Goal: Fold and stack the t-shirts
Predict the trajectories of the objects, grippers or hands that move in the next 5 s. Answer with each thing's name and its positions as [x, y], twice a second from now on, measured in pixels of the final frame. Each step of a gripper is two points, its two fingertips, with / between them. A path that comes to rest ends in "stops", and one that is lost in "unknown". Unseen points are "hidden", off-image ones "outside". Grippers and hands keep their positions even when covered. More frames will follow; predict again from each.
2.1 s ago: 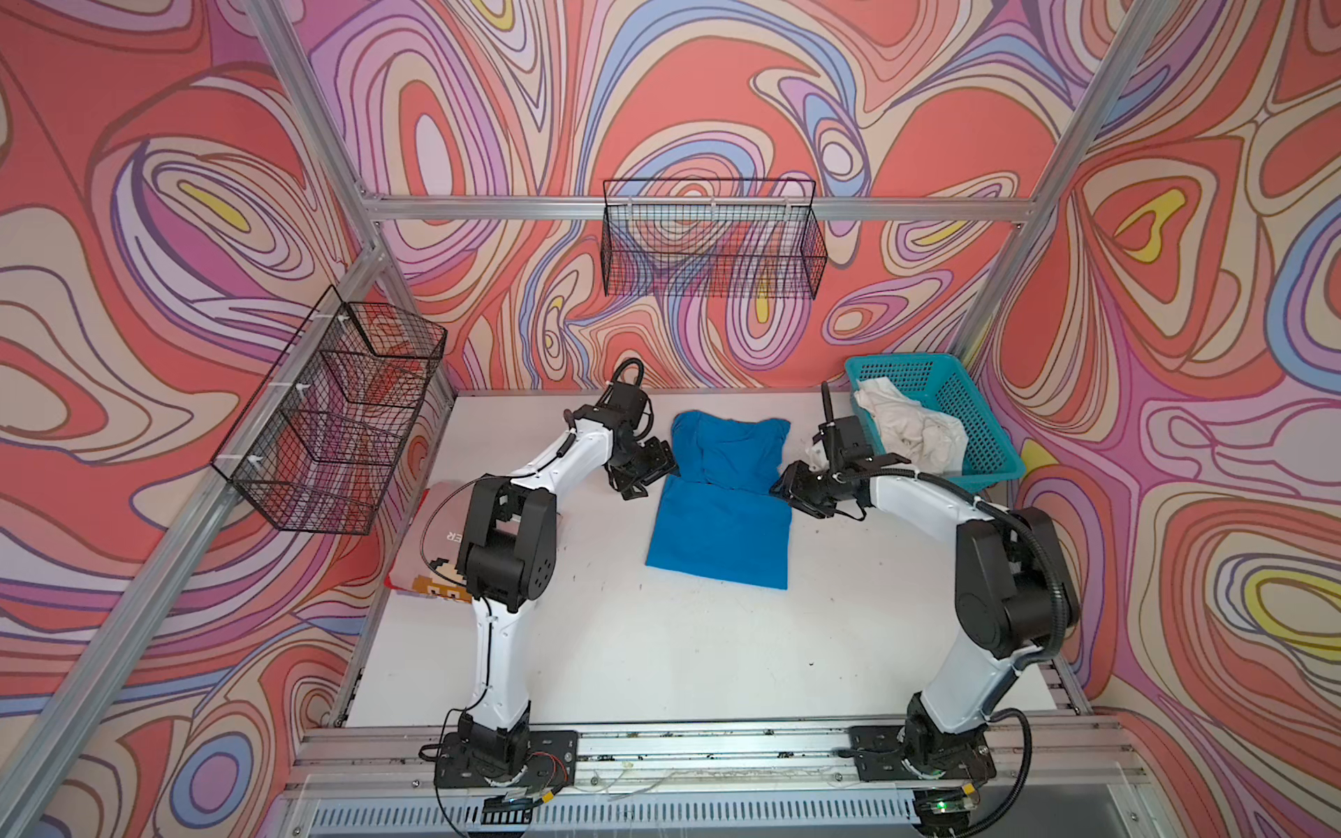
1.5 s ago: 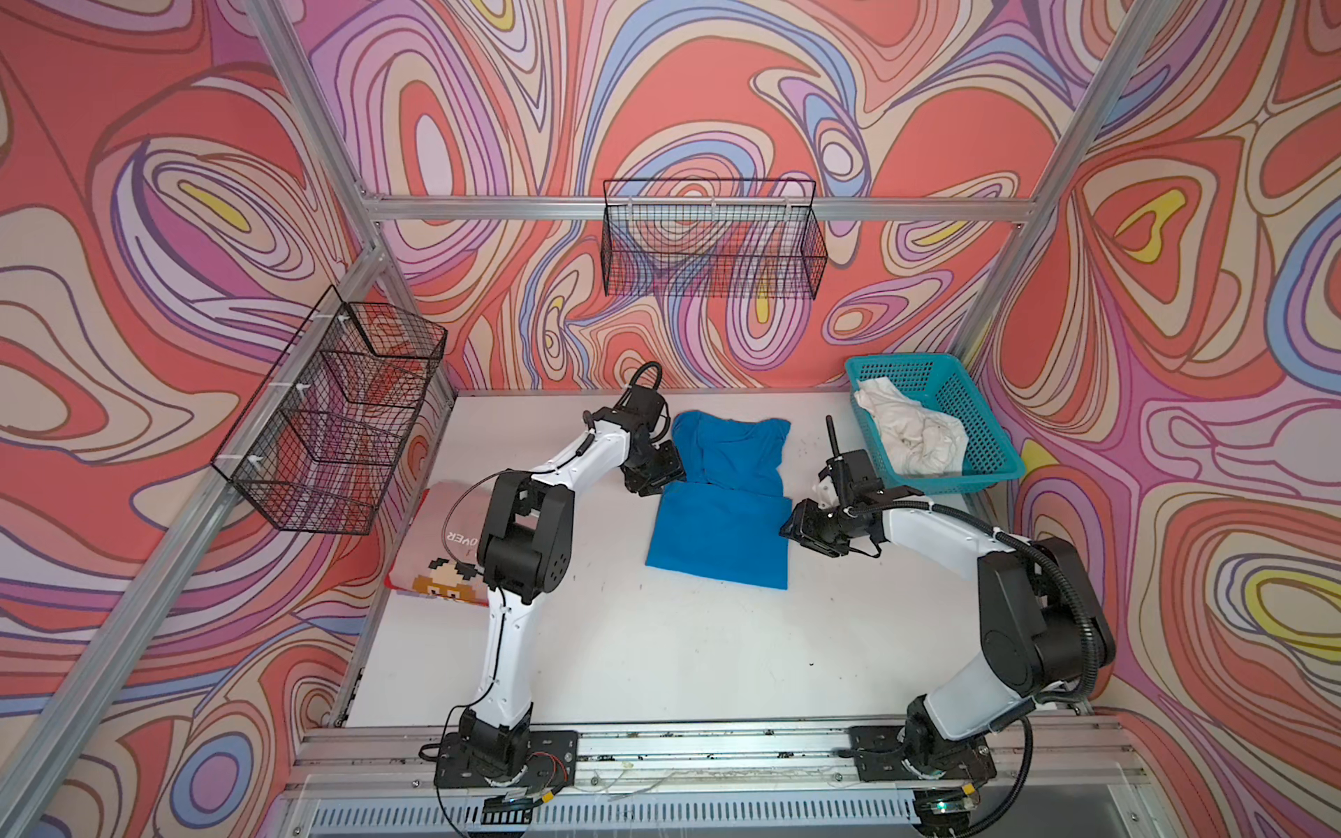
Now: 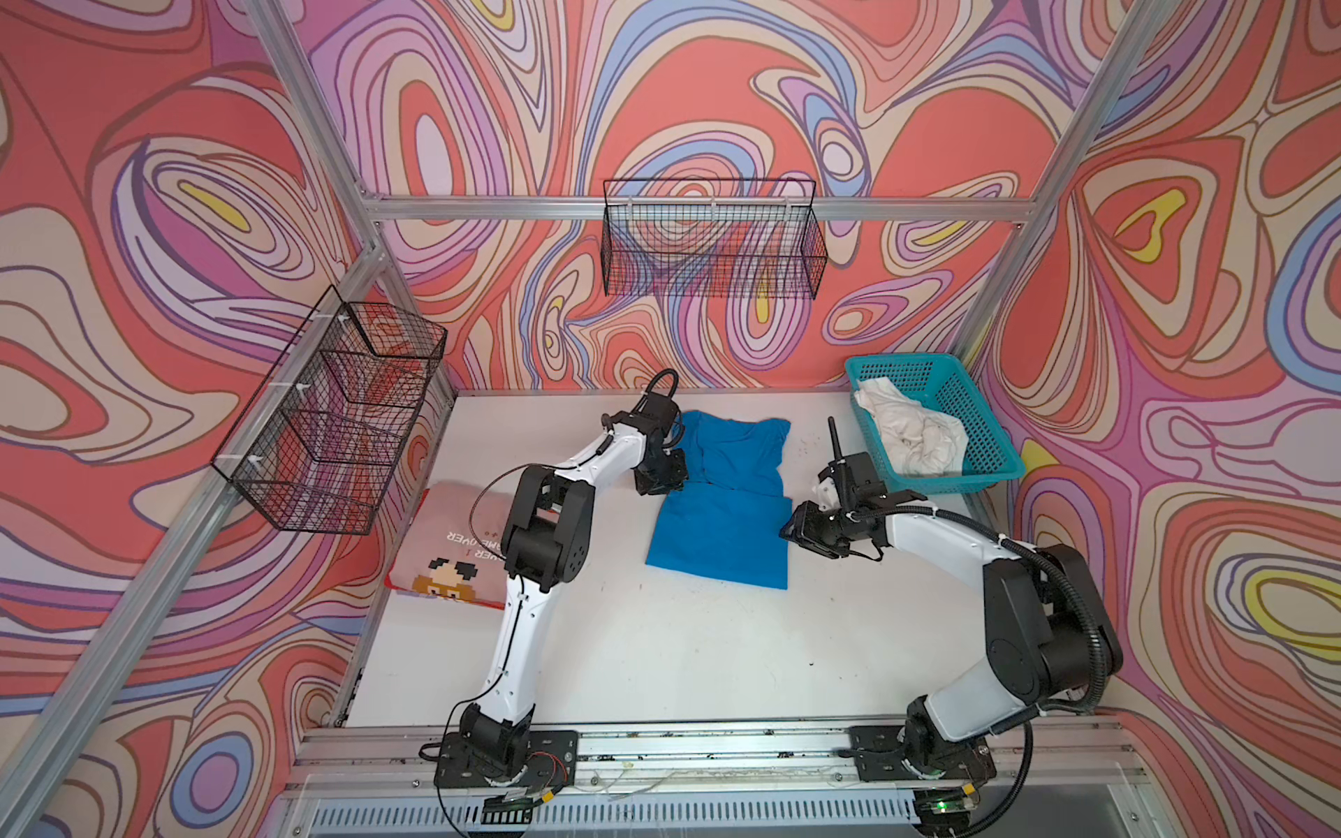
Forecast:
blue t-shirt: [723, 501] [721, 501] [714, 503] [713, 503] [712, 503] [712, 503] [705, 518] [691, 505] stops
robot's left gripper: [674, 491]/[684, 488] [668, 493]/[673, 492] [649, 507]/[669, 498] [629, 557]/[663, 535] [649, 573]/[667, 560] [661, 574]/[662, 573] [660, 580]/[661, 580] [639, 531]/[640, 530] [631, 505]/[632, 504] [633, 492]/[634, 491] [635, 480]/[636, 479]
robot's right gripper: [780, 534]/[798, 543] [776, 536]/[794, 545] [772, 539]/[791, 547] [768, 568]/[790, 576] [764, 574]/[784, 580] [771, 579]/[771, 579] [781, 581]/[781, 581] [754, 500]/[754, 500] [745, 493]/[745, 493] [740, 486]/[740, 486] [737, 475]/[737, 475]

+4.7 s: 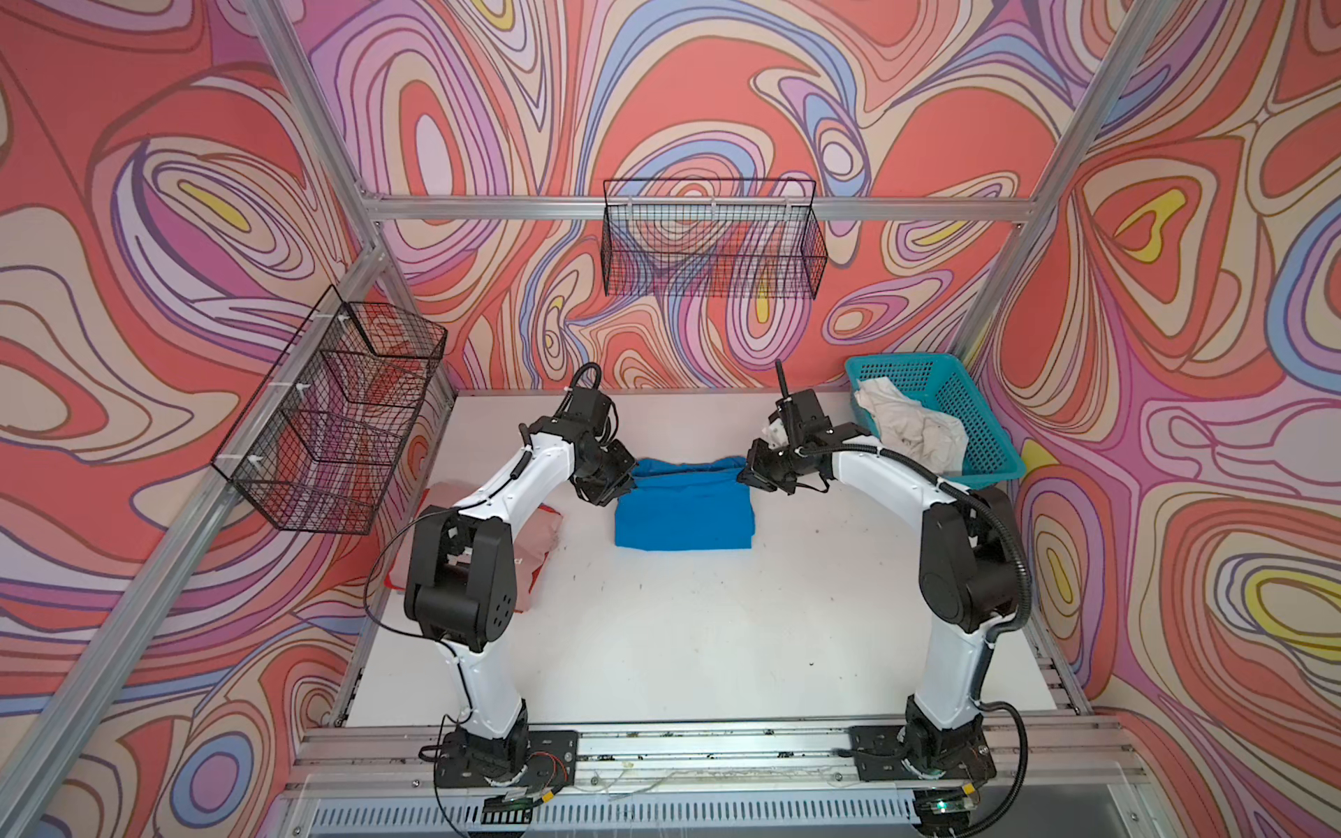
blue t-shirt: [685, 505] [687, 499] [687, 497] [687, 497] [687, 497] [687, 497] [687, 497] [686, 497] [670, 494] [633, 487] [557, 508]
robot's left gripper: [633, 488]/[635, 487] [635, 479]/[636, 477] [628, 465]/[646, 447] [622, 489]/[648, 460] [659, 477]/[682, 458] [645, 461]/[675, 438] [620, 508]/[659, 484] [627, 502]/[663, 483] [664, 496]/[665, 495] [643, 487]/[648, 485] [519, 479]/[524, 476]
robot's right gripper: [739, 478]/[739, 478] [736, 472]/[736, 472] [730, 446]/[741, 453] [728, 470]/[739, 476] [705, 460]/[713, 464] [724, 448]/[745, 458] [725, 469]/[757, 478] [712, 477]/[735, 486] [699, 493]/[703, 495] [666, 497]/[667, 497] [561, 496]/[561, 496]

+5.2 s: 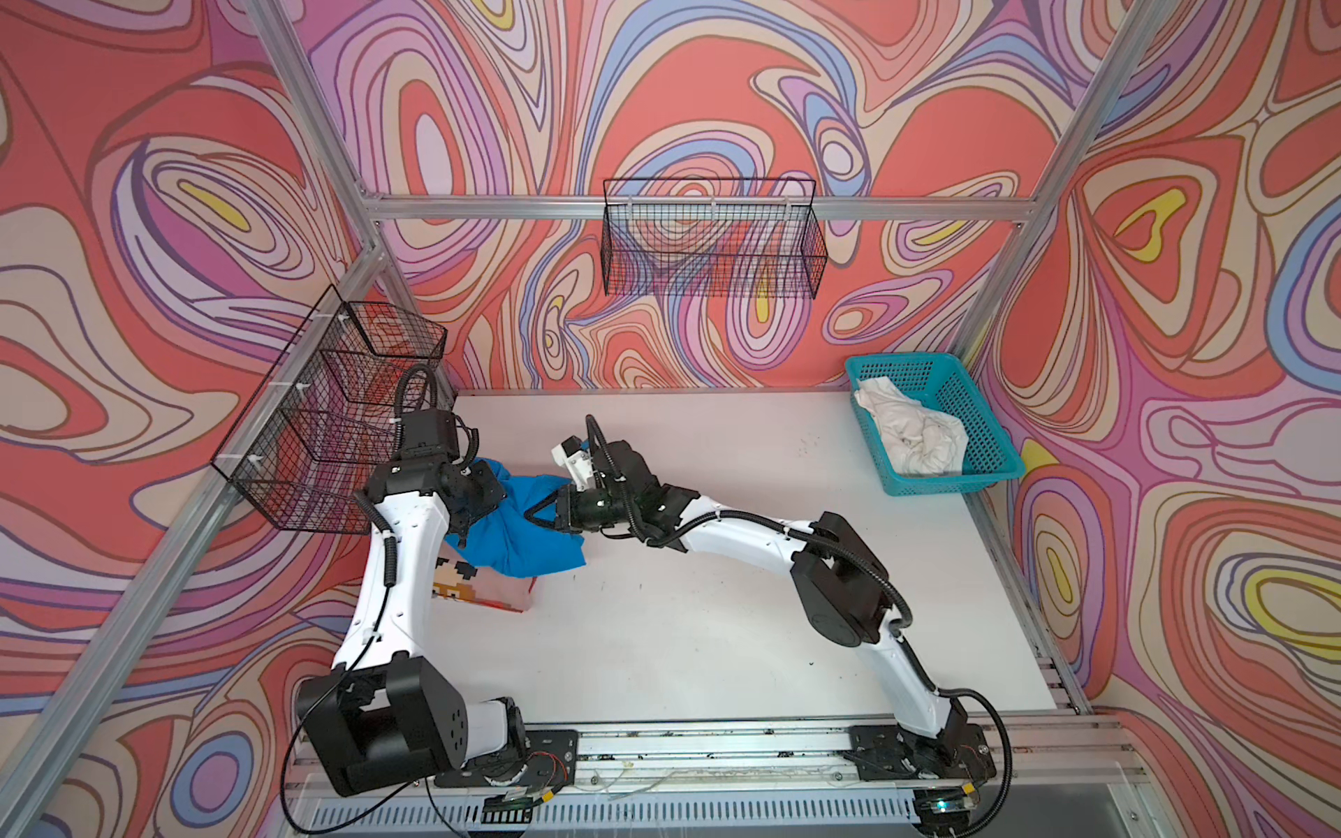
blue t-shirt: [515, 524] [497, 543] [490, 545] [489, 545] [490, 549] [490, 552] [490, 553] [486, 551] [476, 546] stops
robot's left gripper: [486, 503]/[491, 500] [454, 519]/[460, 516] [451, 521]/[457, 518] [446, 519]/[461, 510] [436, 526]/[487, 496] [439, 528]/[493, 496] [448, 520]/[501, 487] [463, 529]/[515, 497] [489, 531]/[539, 508] [475, 540]/[528, 522] [489, 518]/[540, 508]
robot's right gripper: [525, 516]/[526, 516] [502, 533]/[503, 533] [496, 534]/[497, 534] [495, 531]/[495, 531] [511, 544]/[512, 544] [507, 544]/[508, 544] [509, 540]/[525, 547] [562, 496]/[591, 508] [804, 432]/[850, 449] [859, 487]/[909, 501] [857, 484]/[906, 495]

